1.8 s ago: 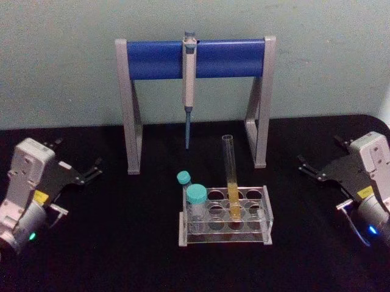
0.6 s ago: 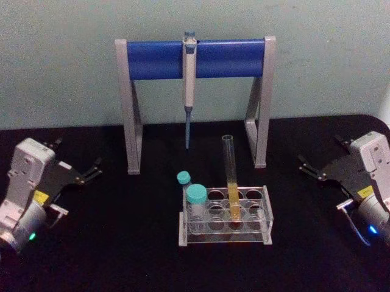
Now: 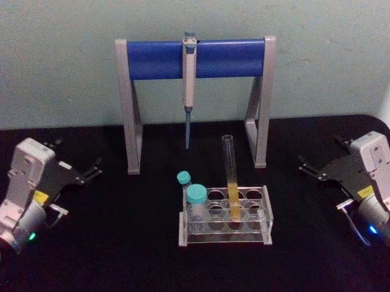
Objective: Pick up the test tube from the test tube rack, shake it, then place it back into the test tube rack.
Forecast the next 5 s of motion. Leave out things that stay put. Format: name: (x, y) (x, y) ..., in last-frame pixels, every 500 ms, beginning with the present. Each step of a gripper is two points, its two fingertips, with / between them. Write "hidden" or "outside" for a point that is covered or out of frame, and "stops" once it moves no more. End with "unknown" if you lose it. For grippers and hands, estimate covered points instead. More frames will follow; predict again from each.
robot's right gripper: (302, 156)/(337, 137) (302, 156)/(337, 137) (302, 158)/(336, 139) (288, 170)/(322, 149) (262, 180)/(292, 159) (237, 175)/(264, 152) (218, 171)/(244, 148) (209, 170)/(235, 148) (209, 170)/(234, 149) (214, 165)/(229, 153) (220, 162)/(226, 157)

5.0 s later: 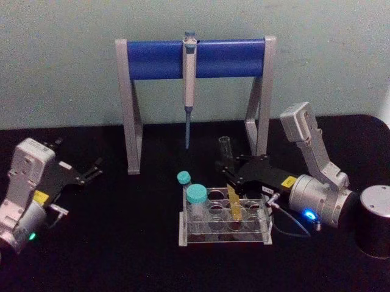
glass test tube with yellow liquid: (231, 179) (233, 175) (236, 170) (239, 158) (240, 141) (244, 138) (258, 150) (248, 162) (233, 150) (238, 136) (253, 136)
robot's right gripper: (220, 162)/(226, 157) (220, 161)/(226, 156) (227, 154)/(234, 149) (232, 140)/(238, 134) (233, 119)/(240, 114) (238, 115)/(245, 110) (256, 124)/(264, 119) (238, 150)/(244, 143) (221, 131)/(228, 125) (234, 115)/(241, 110) (247, 116)/(254, 111)

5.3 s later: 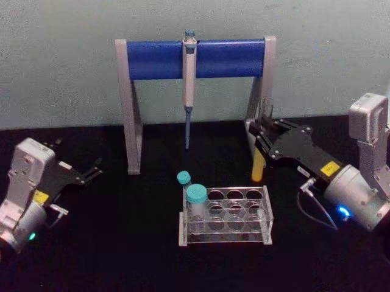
glass test tube with yellow liquid: (262, 140) (246, 142) (230, 145) (237, 132) (244, 132) (244, 133) (256, 145) (255, 152) (233, 153) (237, 140) (242, 136)
robot's right gripper: (255, 123)/(263, 118) (242, 145)/(249, 139) (220, 135)/(227, 128) (231, 114)/(239, 109) (238, 114)/(246, 109) (238, 115)/(246, 110) (253, 120)/(261, 115) (248, 145)/(255, 139) (224, 142)/(230, 135) (230, 120)/(238, 114) (238, 119)/(246, 113)

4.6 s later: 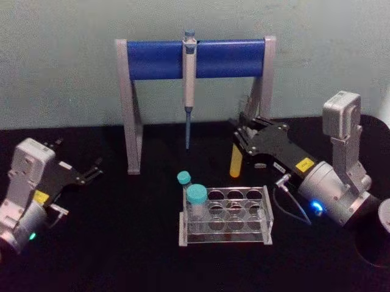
glass test tube with yellow liquid: (239, 136) (242, 136) (245, 135) (245, 136) (245, 143) (245, 153) (242, 157) (239, 157) (238, 158) (240, 163) (239, 170)
robot's right gripper: (233, 119)/(241, 114) (238, 118)/(246, 113) (239, 118)/(246, 112) (239, 118)/(246, 113) (238, 125)/(246, 120) (238, 137)/(244, 131) (235, 140)/(241, 134) (231, 138)/(237, 132) (231, 141)/(237, 135) (234, 146)/(240, 141) (232, 153)/(238, 147)

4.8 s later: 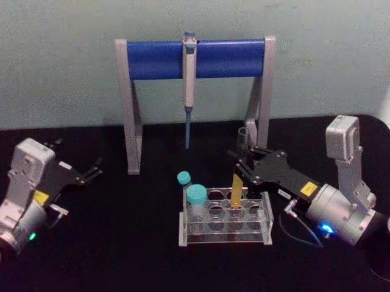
glass test tube with yellow liquid: (239, 168) (238, 173) (237, 179) (235, 180) (233, 180) stops
robot's right gripper: (232, 151)/(239, 145) (231, 156)/(238, 151) (229, 163)/(235, 157) (228, 166)/(234, 160) (227, 166)/(234, 161) (221, 171)/(238, 156) (217, 175)/(243, 152) (239, 179)/(266, 155) (285, 162)/(320, 146) (282, 178)/(316, 166) (279, 184)/(313, 171)

